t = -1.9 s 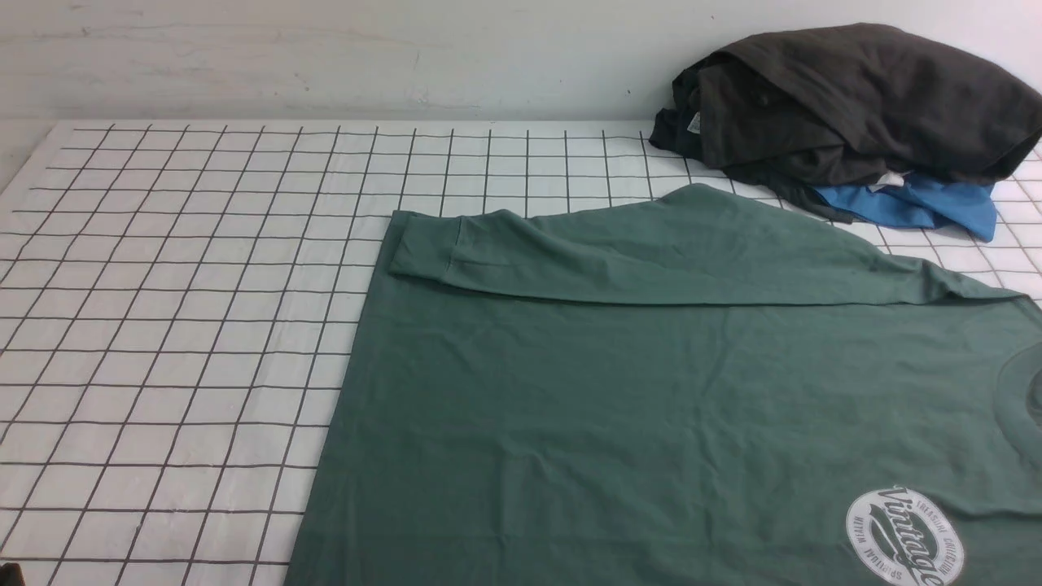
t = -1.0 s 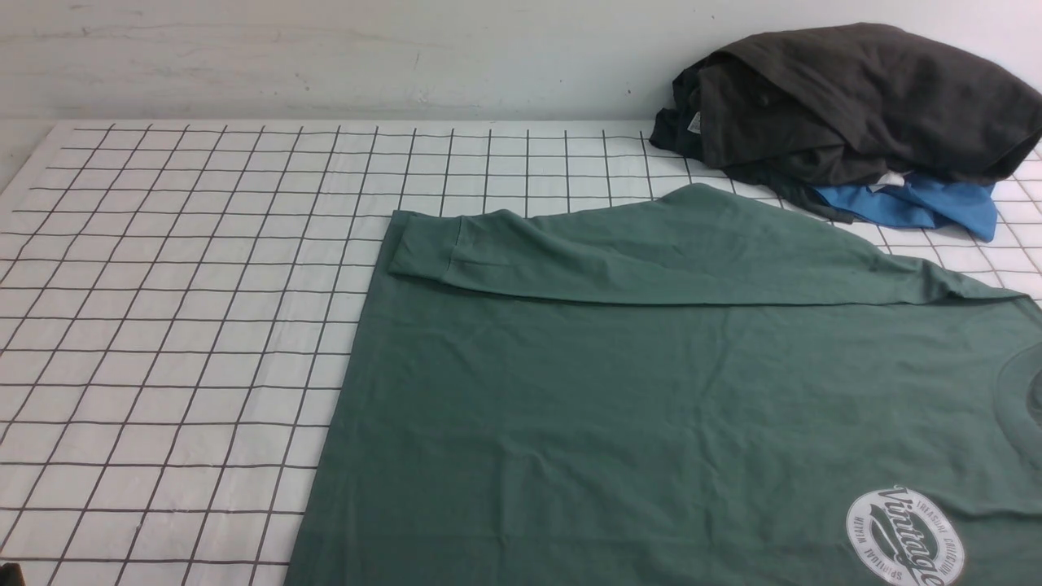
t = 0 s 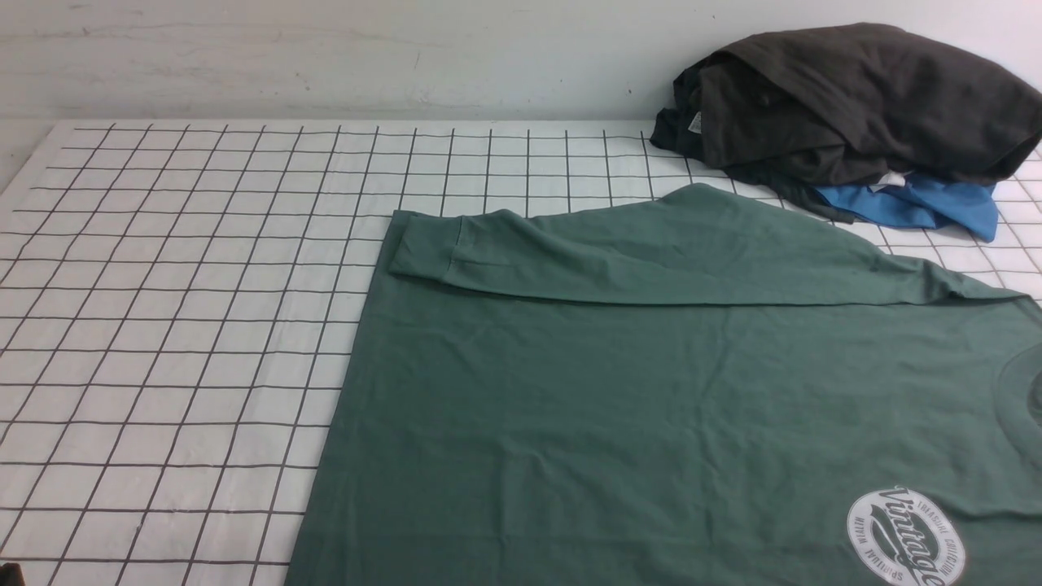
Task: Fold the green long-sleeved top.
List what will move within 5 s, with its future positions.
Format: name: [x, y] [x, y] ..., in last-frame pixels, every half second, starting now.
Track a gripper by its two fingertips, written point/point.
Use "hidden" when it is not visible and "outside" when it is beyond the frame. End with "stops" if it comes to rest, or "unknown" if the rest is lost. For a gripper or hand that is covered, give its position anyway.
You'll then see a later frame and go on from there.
robot's left gripper: [8, 584]/[8, 584] [51, 553]/[51, 553] [89, 535]/[89, 535] [3, 405]/[3, 405] [136, 571]/[136, 571] outside outside outside outside [381, 551]/[384, 555] [443, 365]/[446, 368]
robot's right gripper: outside outside outside outside outside outside outside outside outside outside [1032, 584]/[1032, 584]

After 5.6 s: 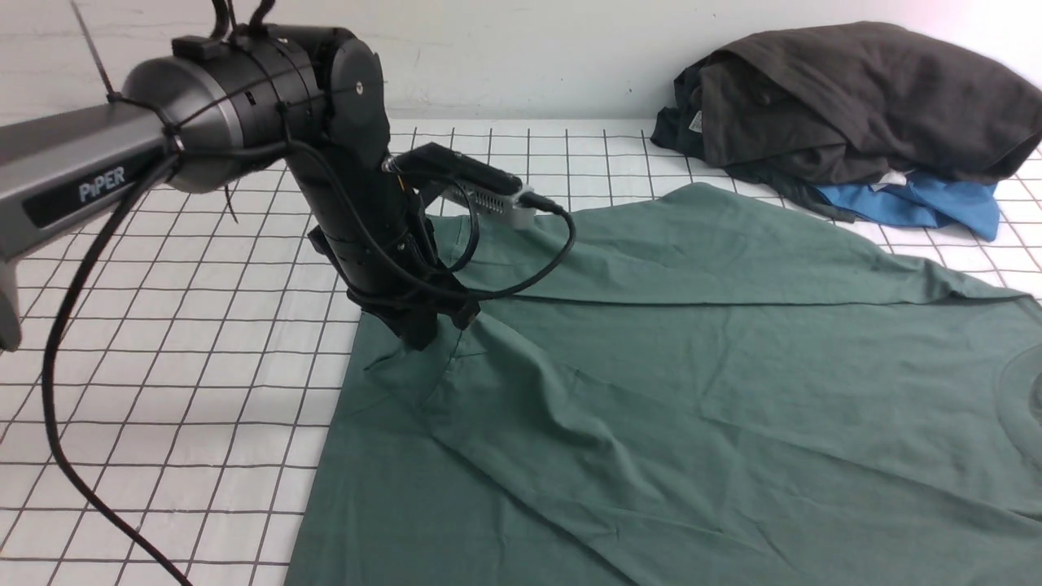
robot's left gripper: [419, 336]/[422, 338] [387, 313]/[421, 331] [377, 215]/[427, 223] [396, 261]/[442, 267] [398, 258]/[443, 264] [414, 260]/[420, 260] [401, 233]/[402, 233] [367, 349]/[368, 349] [351, 437]/[361, 440] [368, 482]/[405, 511] outside
robot's right gripper: outside [1036, 480]/[1036, 480] [935, 283]/[935, 283] [916, 310]/[916, 310] [912, 316]/[912, 316] [909, 320]/[909, 320] [926, 329]/[926, 329] [960, 297]/[960, 297] [900, 379]/[900, 379] [983, 498]/[983, 498] outside

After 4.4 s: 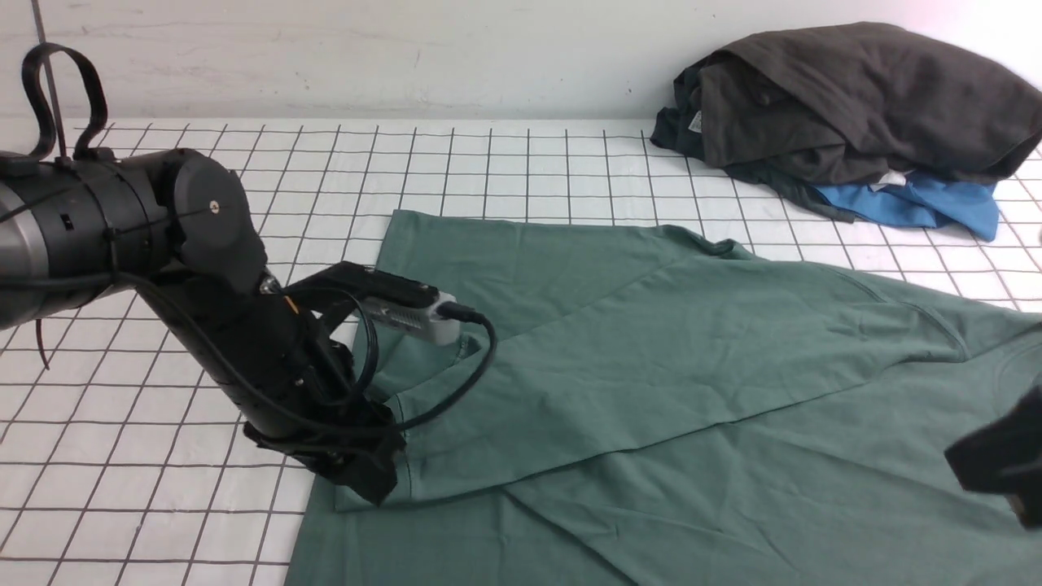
green long-sleeved top: [681, 423] [681, 423] [681, 423] [681, 423] [681, 423] [681, 423] [678, 423] [654, 435] [650, 438] [650, 438] [640, 429]
robot's left gripper: [339, 472]/[380, 493] outside outside outside outside outside outside outside outside outside outside
robot's right gripper: [960, 462]/[960, 462] outside outside outside outside outside outside outside/[906, 541] outside outside [968, 556]/[968, 553]

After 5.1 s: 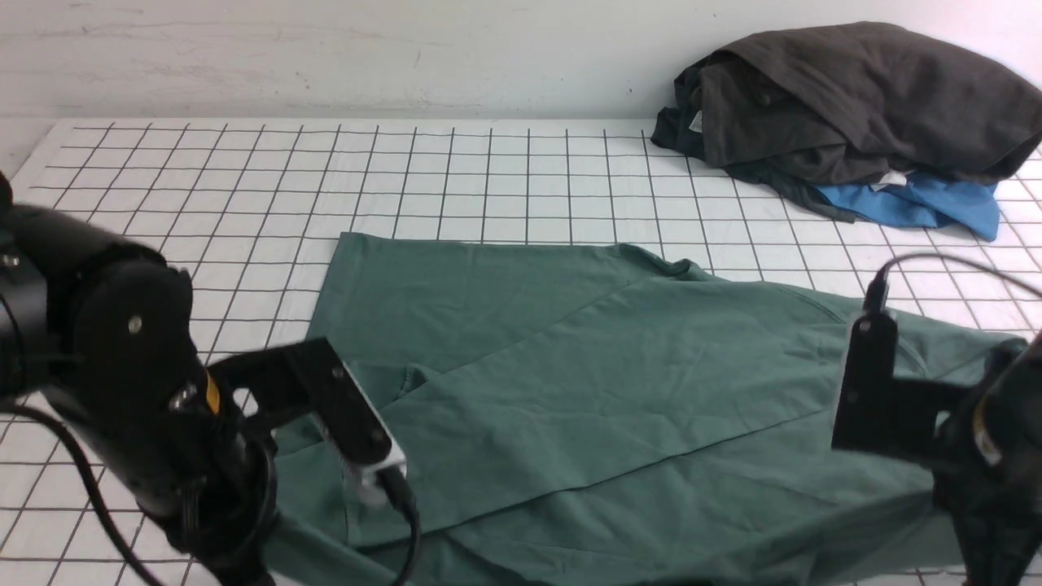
green long-sleeved top: [638, 426] [607, 378] [625, 327] [641, 334] [654, 335] [654, 335] [654, 335] [654, 335] [654, 335] [662, 334] [648, 329]
robot's left gripper: [238, 545]/[240, 549] [266, 297]/[268, 301] [294, 215]/[296, 217] [322, 241]/[325, 244] [293, 217]/[322, 238] [277, 188]/[308, 204] [413, 217]/[413, 217] [429, 222]/[429, 222] [430, 222]/[430, 222] [428, 221]/[428, 221] [334, 49]/[334, 49]
robot's right gripper: [965, 514]/[965, 512] [907, 327]/[908, 325] [857, 257]/[858, 255] [824, 274]/[826, 272] [834, 259]/[854, 246] [952, 171]/[994, 164] [1015, 318]/outside [1009, 375]/outside [990, 387]/outside [1013, 387]/[1019, 387] outside

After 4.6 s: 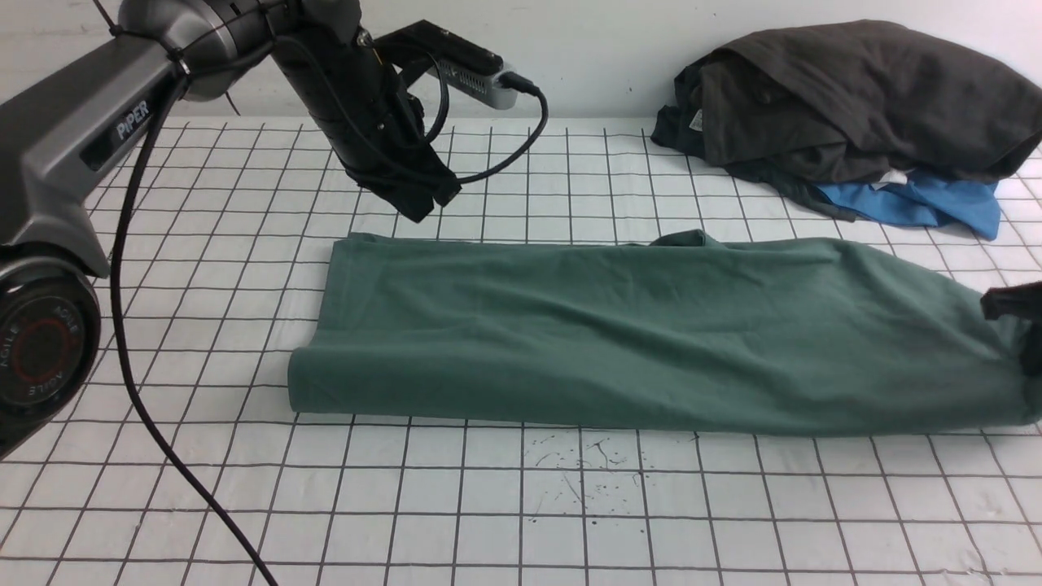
green long-sleeved top: [664, 334] [644, 328] [627, 326] [620, 339] stops
robot's left gripper: [421, 211]/[421, 211] [308, 5]/[308, 5] outside outside [249, 36]/[249, 36] [219, 97]/[219, 97] [97, 28]/[97, 28] outside outside stops
robot's right gripper: [1034, 371]/[1039, 371] outside [544, 215]/[548, 212] [428, 313]/[469, 298] [566, 242]/[599, 220] [560, 414]/[560, 414] [569, 278]/[569, 278] [799, 210]/[799, 210] [1012, 145]/[1012, 145] outside outside

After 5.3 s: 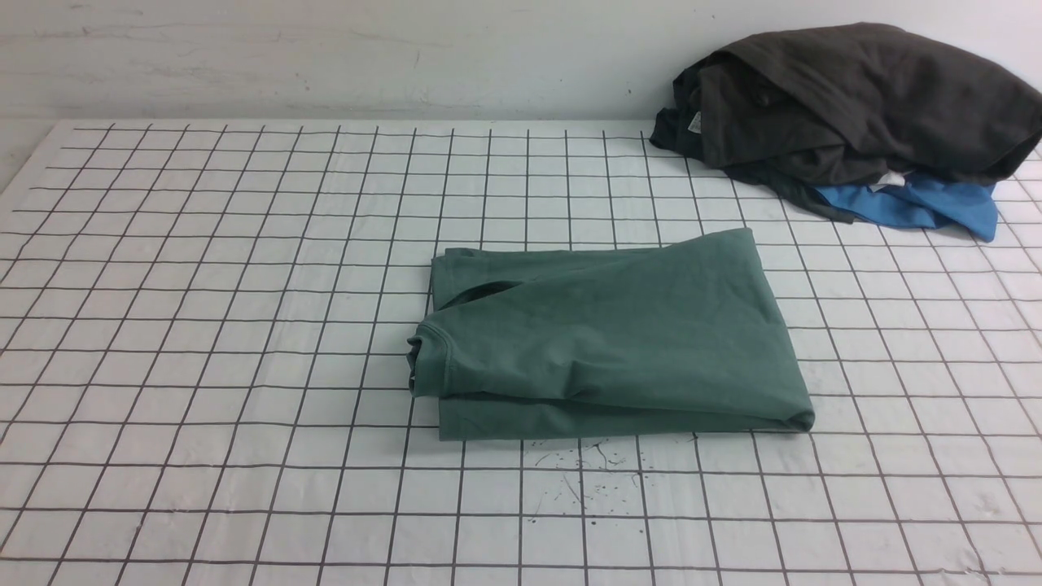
robot's left gripper: outside outside outside outside outside outside outside outside [3, 582]/[3, 582] stops

